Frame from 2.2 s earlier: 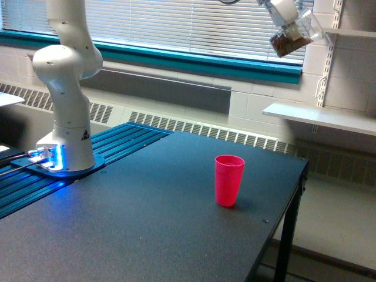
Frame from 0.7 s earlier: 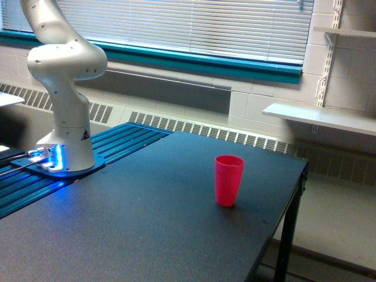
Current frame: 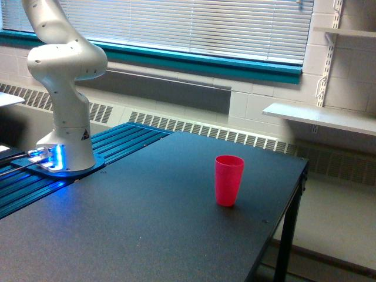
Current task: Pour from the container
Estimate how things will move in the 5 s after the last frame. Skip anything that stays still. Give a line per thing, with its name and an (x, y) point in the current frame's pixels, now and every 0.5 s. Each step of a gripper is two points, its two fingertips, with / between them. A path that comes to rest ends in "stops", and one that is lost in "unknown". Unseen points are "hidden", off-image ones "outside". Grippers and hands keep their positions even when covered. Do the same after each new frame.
clear glass jar: hidden hidden hidden (202, 8) (211, 26) (216, 39) (217, 47) (214, 56) (213, 69) (214, 77) (215, 78)
brown almonds: hidden hidden hidden (198, 13) (204, 37) (207, 51) (207, 59) (204, 67) (204, 78) (205, 86) (206, 87)
gripper: outside outside outside outside (209, 29)/(212, 29) (214, 50)/(216, 50) (213, 54)/(215, 54) (210, 63)/(212, 63) (210, 76)/(211, 76) (211, 83)/(213, 83) (213, 83)/(214, 83)

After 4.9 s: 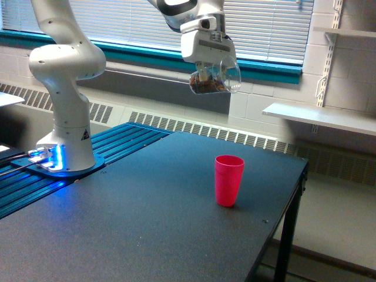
clear glass jar: (216, 77) (211, 83) (208, 90) (208, 97) (207, 103) (207, 108) (208, 113) (212, 115) (214, 117) stops
brown almonds: (207, 86) (202, 91) (198, 98) (200, 104) (199, 109) (198, 115) (200, 120) (205, 122) (208, 123) stops
gripper: (213, 82)/(214, 83) (208, 88)/(209, 88) (205, 95)/(206, 95) (207, 100)/(208, 100) (205, 104)/(206, 104) (203, 112)/(204, 112) (206, 117)/(207, 117) (210, 119)/(211, 119) stops

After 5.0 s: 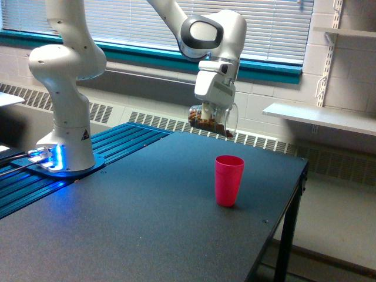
clear glass jar: (214, 119) (211, 120) (211, 122) (210, 124) (211, 126) (212, 126) (213, 127) stops
brown almonds: (208, 125) (205, 126) (205, 128) (206, 129) (206, 131) (207, 132) (209, 133) (211, 134) (212, 135) (213, 137) (214, 138)
gripper: (211, 121)/(212, 121) (208, 122)/(209, 122) (208, 124)/(209, 124) (207, 126)/(208, 127) (206, 127)/(207, 127) (208, 128)/(209, 129) (209, 128)/(210, 128) stops

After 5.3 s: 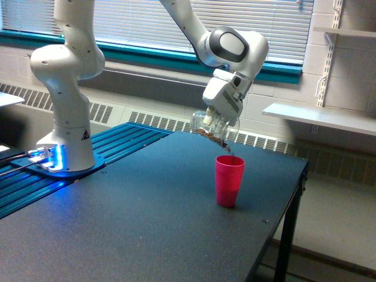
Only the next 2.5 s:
clear glass jar: (216, 128) (214, 127) (214, 127) (217, 129) (216, 124) (215, 119)
brown almonds: (215, 139) (216, 140) (218, 143) (223, 147) hidden hidden

